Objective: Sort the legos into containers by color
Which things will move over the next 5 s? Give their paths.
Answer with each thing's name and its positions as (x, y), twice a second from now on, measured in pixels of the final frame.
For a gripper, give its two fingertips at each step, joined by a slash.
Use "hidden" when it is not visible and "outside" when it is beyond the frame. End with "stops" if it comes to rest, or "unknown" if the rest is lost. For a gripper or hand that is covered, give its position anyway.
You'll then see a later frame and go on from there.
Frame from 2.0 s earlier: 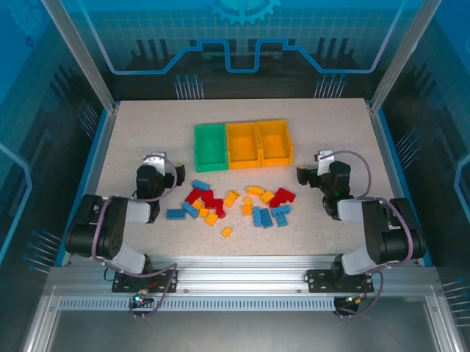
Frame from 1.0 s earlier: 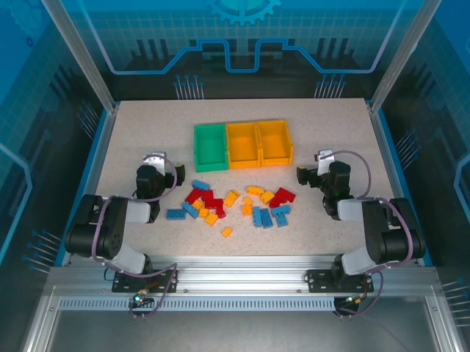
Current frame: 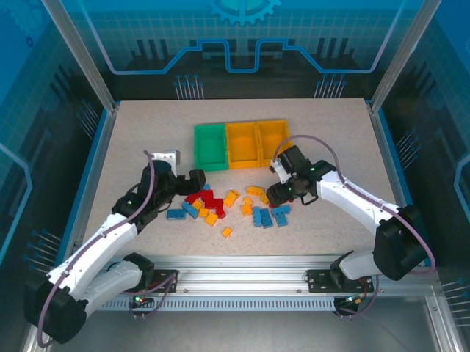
red lego brick: (286, 195) (286, 195) (286, 195) hidden (285, 191) (285, 189) (285, 187) (286, 179) hidden hidden hidden
small red lego brick: hidden (280, 199) (280, 198) (279, 197) (278, 196) (277, 192) stops
robot's left gripper: (175, 173)/(200, 172) (186, 182)/(211, 184) (187, 181)/(212, 183) (188, 181)/(212, 183) (188, 181)/(213, 182) (188, 181)/(213, 182) (189, 181)/(213, 183) (189, 181)/(214, 183) (186, 184)/(211, 184) (186, 190)/(211, 190) (194, 190)/(214, 191)
robot's right gripper: (273, 197)/(289, 189) (276, 202)/(295, 196) (282, 201)/(298, 198) (287, 201)/(299, 197) (287, 200)/(296, 194) (289, 195)/(299, 188) (285, 195)/(292, 190) (288, 189)/(292, 186) (276, 155)/(281, 154) (274, 155)/(281, 155) (274, 158)/(285, 159)

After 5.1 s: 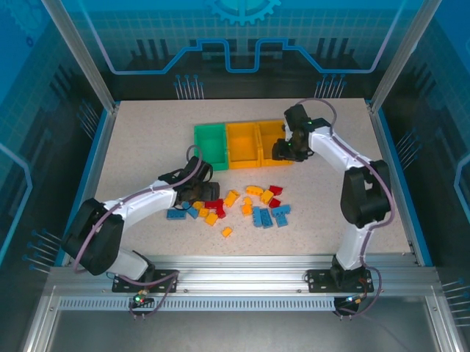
small red lego brick: (275, 190) (275, 190) (275, 190) (275, 190) (275, 190) (275, 190) (275, 190) (275, 190) (275, 184) (275, 175) (275, 160)
robot's left gripper: (195, 191)/(214, 192) (198, 193)/(214, 194) (202, 193)/(213, 194) (208, 186)/(218, 187) (239, 147)/(249, 147) (267, 135)/(278, 135) (254, 140)/(276, 141) (232, 143)/(257, 145) (222, 148)/(247, 150) (214, 155)/(239, 157) (198, 177)/(224, 179)
robot's right gripper: (276, 158)/(288, 159) (289, 167)/(301, 168) (293, 166)/(306, 168) (294, 176)/(305, 177) (288, 187)/(300, 189) (284, 187)/(296, 191) (272, 188)/(286, 193) (268, 187)/(284, 190) (272, 189)/(283, 191) (272, 175)/(283, 177) (272, 146)/(283, 148)

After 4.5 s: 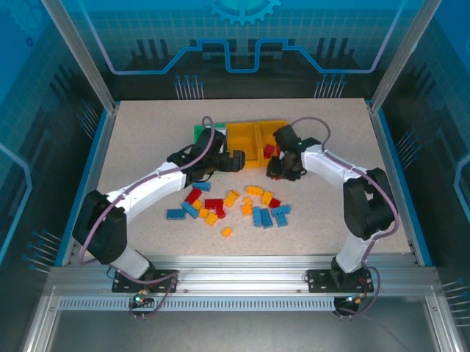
small red lego brick: (275, 175) (275, 160) (276, 148) (278, 147) hidden hidden hidden (278, 146) stops
blue lego brick: (201, 186) hidden hidden hidden hidden hidden hidden hidden hidden (214, 149) (214, 149)
robot's left gripper: (214, 156)/(239, 158) (198, 177)/(224, 179) (183, 185)/(209, 185) (189, 186)/(213, 187) (195, 183)/(211, 184) (195, 177)/(211, 178) (199, 139)/(214, 138) (199, 143)/(217, 142) (188, 141)/(213, 137) (165, 167)/(189, 160) (162, 186)/(185, 176)
robot's right gripper: (272, 174)/(283, 176) (272, 146)/(283, 148) (269, 143)/(286, 146) (271, 148)/(288, 151) (276, 153)/(294, 156) (287, 165)/(305, 168) (269, 184)/(286, 185) (256, 194)/(271, 190) (249, 192)/(260, 183) (252, 193)/(257, 189) (247, 157)/(251, 155)

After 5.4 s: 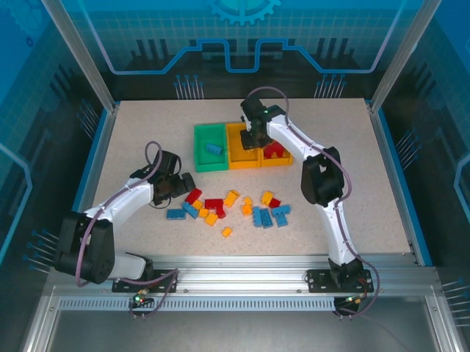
blue lego brick: (190, 210) (190, 210) (190, 210) (190, 210) (189, 209) hidden hidden hidden hidden (217, 147) (217, 147)
robot's left gripper: (165, 196)/(188, 186) (173, 202)/(194, 194) (181, 211)/(199, 203) (185, 214)/(198, 209) (189, 211)/(194, 209) (192, 192)/(197, 190) (208, 147)/(214, 146) (198, 152)/(219, 148) (165, 199)/(191, 196) (163, 214)/(189, 210) (161, 214)/(187, 210)
robot's right gripper: (247, 146)/(253, 145) (243, 147)/(256, 146) (246, 148)/(261, 147) (255, 149)/(270, 148) (262, 153)/(277, 152) (264, 157)/(279, 156) (267, 165)/(283, 164) (268, 166)/(284, 165) (279, 170)/(295, 169) (278, 170)/(295, 169) (282, 172)/(299, 171)

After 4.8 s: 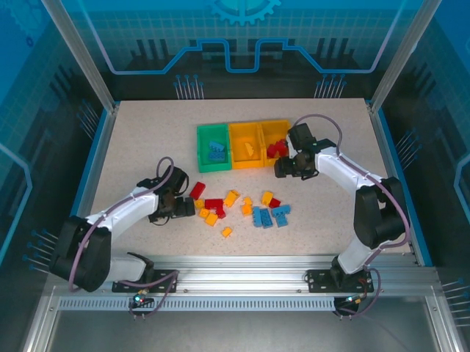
blue lego brick: hidden (175, 210) hidden hidden hidden hidden hidden hidden (211, 147) stops
robot's left gripper: (161, 216)/(187, 212) (165, 213)/(186, 209) (171, 210)/(187, 207) (175, 183)/(191, 180) (196, 146)/(211, 145) (197, 143)/(221, 143) (192, 153)/(217, 153) (182, 173)/(207, 171) (180, 182)/(205, 179) stops
robot's right gripper: (280, 172)/(297, 171) (283, 171)/(300, 170) (278, 176)/(294, 175) (265, 190)/(280, 187) (260, 193)/(276, 192) (257, 194)/(272, 195) (253, 188)/(268, 189) (257, 200)/(274, 192) (259, 202)/(271, 191) (261, 205)/(270, 195) (256, 180)/(264, 175)

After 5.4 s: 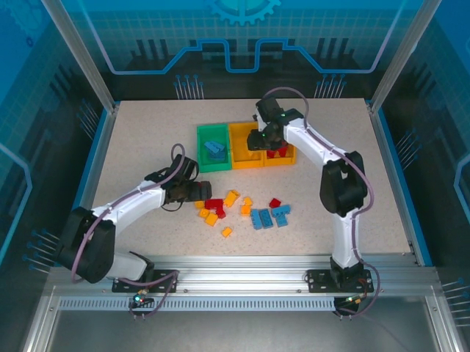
red lego brick: (282, 149) (282, 149) (282, 149) (282, 149) (280, 150) (270, 156) (265, 159) stops
small red lego brick: (281, 145) (281, 145) (281, 145) (281, 145) (278, 146) (268, 152) (264, 155) stops
small red lego brick: (272, 151) (272, 151) (272, 151) (272, 151) (269, 152) (260, 158) (255, 162) stops
blue lego brick: (217, 155) (217, 155) (217, 155) (217, 155) (213, 155) (203, 162) hidden hidden hidden hidden hidden
curved yellow lego brick: (249, 150) (249, 150) (249, 148) (249, 148) (246, 149) (236, 156) (231, 159) stops
small yellow lego brick: hidden (252, 153) (250, 156) (250, 156) (248, 157) (237, 164) (232, 168) stops
red lego brick: hidden hidden (197, 191) (199, 183) hidden (253, 142) (255, 144) (257, 149) stops
green bin: (214, 147) (214, 147) (214, 147) (214, 147) (211, 148) (200, 155) (195, 159) stops
yellow bin: (246, 145) (246, 145) (246, 145) (246, 145) (243, 146) (232, 152) (227, 156) stops
yellow bin: (278, 143) (278, 143) (278, 143) (278, 143) (275, 144) (265, 150) (259, 153) stops
robot's left gripper: (181, 194)/(206, 192) (184, 195)/(208, 195) (188, 191)/(206, 191) (193, 189)/(201, 189) (214, 149)/(222, 148) (248, 141)/(256, 141) (246, 146)/(261, 146) (228, 154)/(252, 154) (206, 171)/(231, 169) (200, 172)/(224, 169) (195, 174)/(220, 171)
robot's right gripper: (252, 147)/(261, 146) (245, 145)/(259, 146) (258, 145)/(275, 146) (295, 148)/(311, 149) (290, 154)/(296, 154) (275, 164)/(279, 164) (269, 162)/(285, 162) (268, 198)/(284, 197) (269, 206)/(285, 205) (266, 208)/(283, 207) (264, 205)/(279, 206)

